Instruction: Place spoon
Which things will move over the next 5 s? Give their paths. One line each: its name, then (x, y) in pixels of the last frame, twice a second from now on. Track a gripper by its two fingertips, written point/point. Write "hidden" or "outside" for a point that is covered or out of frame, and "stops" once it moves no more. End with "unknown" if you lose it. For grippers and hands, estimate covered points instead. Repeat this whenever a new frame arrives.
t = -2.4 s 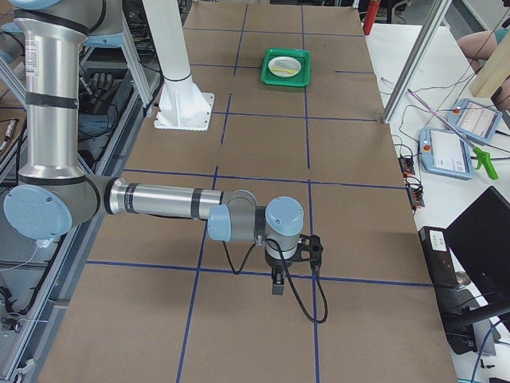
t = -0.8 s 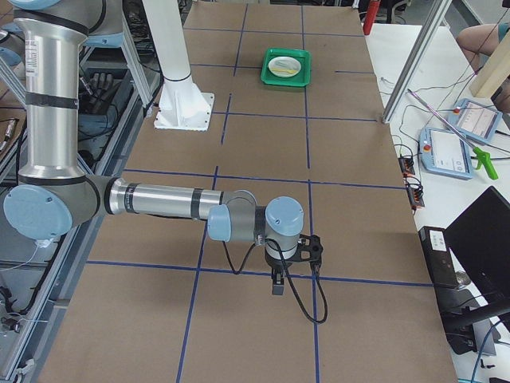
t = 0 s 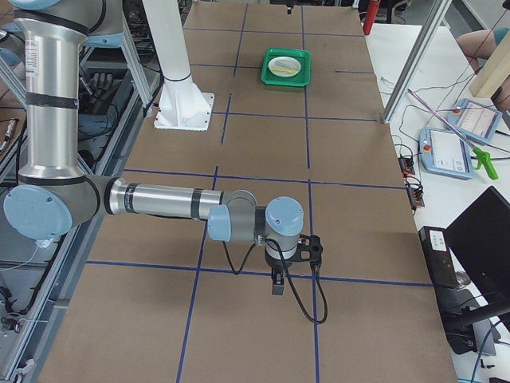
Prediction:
right gripper: (289, 14)/(289, 12) (288, 36)/(288, 34) (287, 58)/(287, 56) (285, 67)/(285, 65) (284, 70)/(284, 67) stops

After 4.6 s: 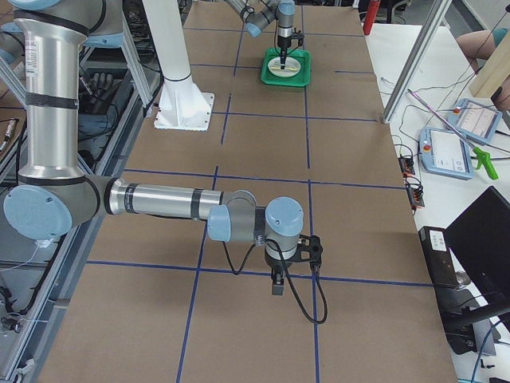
yellow plastic spoon: (284, 68) (284, 71) (284, 75) (284, 78) stops
right gripper: (283, 69)/(283, 67) (283, 72)/(283, 71) (283, 76)/(283, 74) (282, 79)/(282, 77) (285, 78)/(285, 76) (289, 74)/(289, 72) (291, 73)/(291, 70) outside outside outside outside

